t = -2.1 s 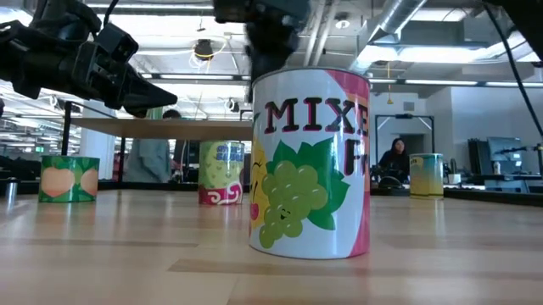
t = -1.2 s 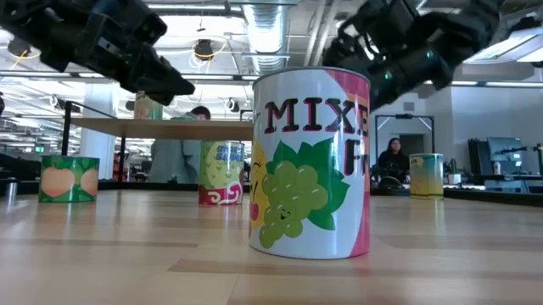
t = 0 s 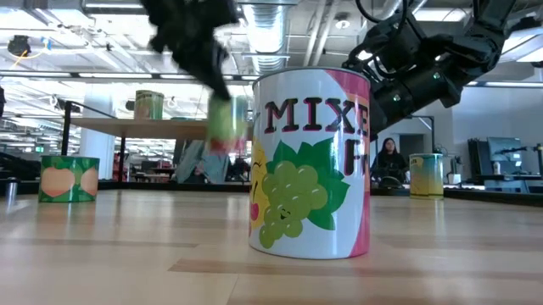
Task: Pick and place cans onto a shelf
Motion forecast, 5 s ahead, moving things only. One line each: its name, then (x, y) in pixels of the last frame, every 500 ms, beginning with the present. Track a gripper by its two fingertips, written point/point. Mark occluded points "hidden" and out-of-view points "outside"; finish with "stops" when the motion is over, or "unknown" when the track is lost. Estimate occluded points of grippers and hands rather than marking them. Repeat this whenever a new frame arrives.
light green can with pink band: (227, 124) (225, 80) (220, 104) (218, 114) stops
robot's left gripper: (231, 96)/(231, 96) (230, 65)/(230, 65) (225, 101)/(225, 101) (223, 103)/(223, 103) (225, 103)/(226, 102) (226, 102)/(227, 102) (226, 102)/(228, 102) (227, 83)/(228, 82) (236, 43)/(236, 43) (215, 51)/(215, 51) (197, 49)/(197, 48)
robot's right gripper: (310, 148)/(310, 148) (310, 147)/(310, 147) (309, 146)/(309, 146) (309, 146)/(310, 146) (309, 146)/(310, 146) (309, 146)/(310, 146) (309, 146)/(310, 146) (309, 146)/(309, 146) (305, 138)/(305, 138) (322, 113)/(323, 114) (368, 121)/(368, 121)

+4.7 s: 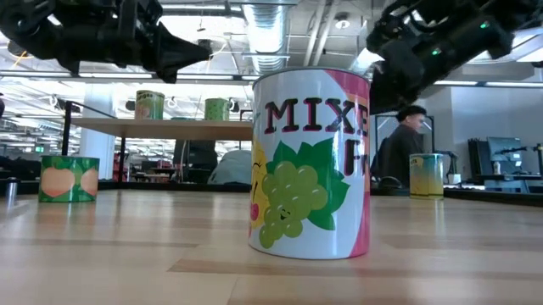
robot's left gripper: (209, 53)/(209, 53) (187, 45)/(187, 45) (182, 63)/(182, 62) (178, 51)/(178, 51) (183, 76)/(183, 76) (185, 75)/(185, 75) (184, 80)/(184, 80) (181, 104)/(181, 104) (155, 107)/(155, 107) (125, 124)/(125, 124) (78, 148)/(82, 150)
robot's right gripper: (345, 115)/(345, 115) (377, 121)/(377, 122) (396, 129)/(399, 130) (395, 125)/(397, 126) (345, 81)/(345, 82) (344, 42)/(344, 44) (342, 12)/(336, 26) (317, 78)/(317, 79) (325, 110)/(325, 110) (328, 97)/(328, 98) (329, 100)/(329, 100)

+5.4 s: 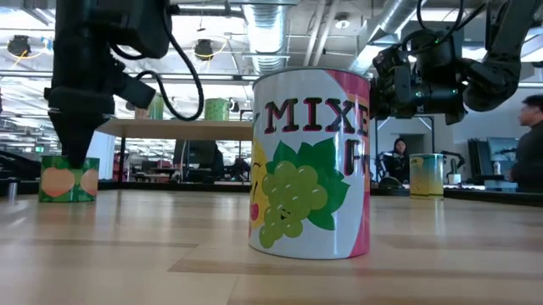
green can with peach pictures: (69, 179) (211, 90) (239, 96) (251, 106) (252, 117) stops
robot's left gripper: (76, 165)/(76, 168) (210, 72)/(210, 71) (248, 72)/(248, 72) (254, 99)/(254, 99) (257, 108)/(257, 108) (254, 111)/(255, 111) (252, 112)/(253, 112) (256, 96)/(258, 97) (290, 64)/(290, 63) (298, 73)/(298, 73) (259, 63)/(259, 63)
robot's right gripper: (329, 100)/(329, 100) (329, 100)/(329, 101) (329, 101)/(329, 101) (329, 102)/(329, 102) (329, 102)/(329, 102) (329, 103)/(329, 103) (329, 103)/(329, 103) (329, 103)/(329, 103) (329, 108)/(329, 108) (333, 110)/(333, 110) (337, 98)/(337, 99)

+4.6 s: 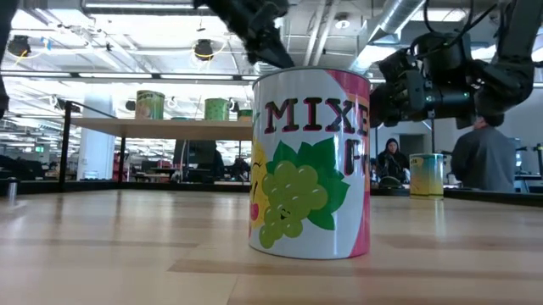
robot's left gripper: (293, 70)/(293, 70) (251, 67)/(251, 67) (232, 81)/(232, 81) (230, 88)/(230, 88) (230, 89)/(230, 89) (230, 84)/(230, 84) (228, 81)/(228, 81) (225, 88)/(225, 88) stops
robot's right gripper: (336, 107)/(336, 107) (337, 98)/(337, 98) (336, 97)/(336, 97) (335, 102)/(335, 103) (320, 87)/(320, 87) (305, 97)/(305, 97) (374, 91)/(373, 92) (533, 86)/(520, 99) outside outside outside

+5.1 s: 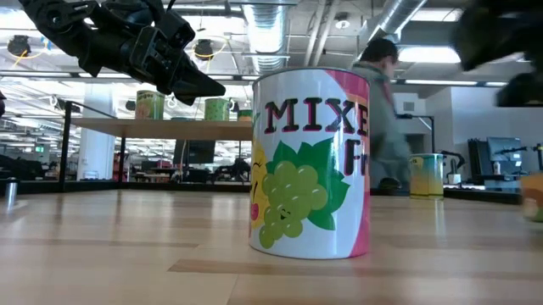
short orange and green can: (540, 197) hidden hidden hidden hidden hidden hidden hidden (230, 66) (185, 97) (176, 109)
robot's left gripper: (224, 91)/(224, 91) (222, 87)/(222, 87) (219, 80)/(219, 80) (218, 76)/(218, 76) (263, 93)/(263, 93) (298, 150)/(294, 151) (302, 185)/(299, 190) (291, 160)/(291, 160) (222, 47)/(222, 47) (187, 94)/(187, 94) (185, 105)/(185, 105)
robot's right gripper: outside (353, 153)/(352, 154) (310, 171)/(308, 171) (320, 103)/(316, 105) (330, 103)/(330, 103) (347, 99)/(347, 100) (347, 95)/(346, 96) (345, 91)/(345, 91) (345, 88)/(344, 88) stops

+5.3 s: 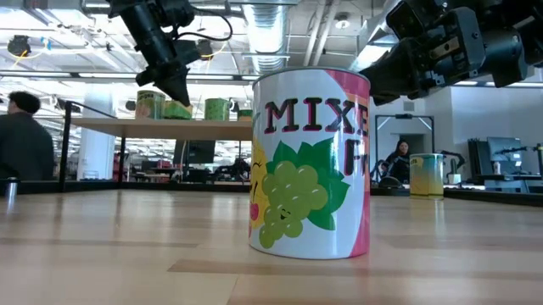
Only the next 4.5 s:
red and white can: hidden hidden hidden hidden hidden hidden hidden (218, 74) (231, 93) (242, 108)
robot's left gripper: (187, 106)/(187, 106) (187, 102)/(190, 101) (207, 52)/(207, 52) (136, 30)/(136, 30) outside outside outside (217, 58)/(217, 58) (234, 79)/(234, 79) (241, 98)/(241, 98)
robot's right gripper: (344, 82)/(343, 83) (344, 82)/(343, 83) (326, 74)/(326, 74) (322, 60)/(322, 60) (324, 57)/(324, 57) (324, 57)/(323, 58) (324, 57)/(323, 57) (322, 62)/(321, 63) stops

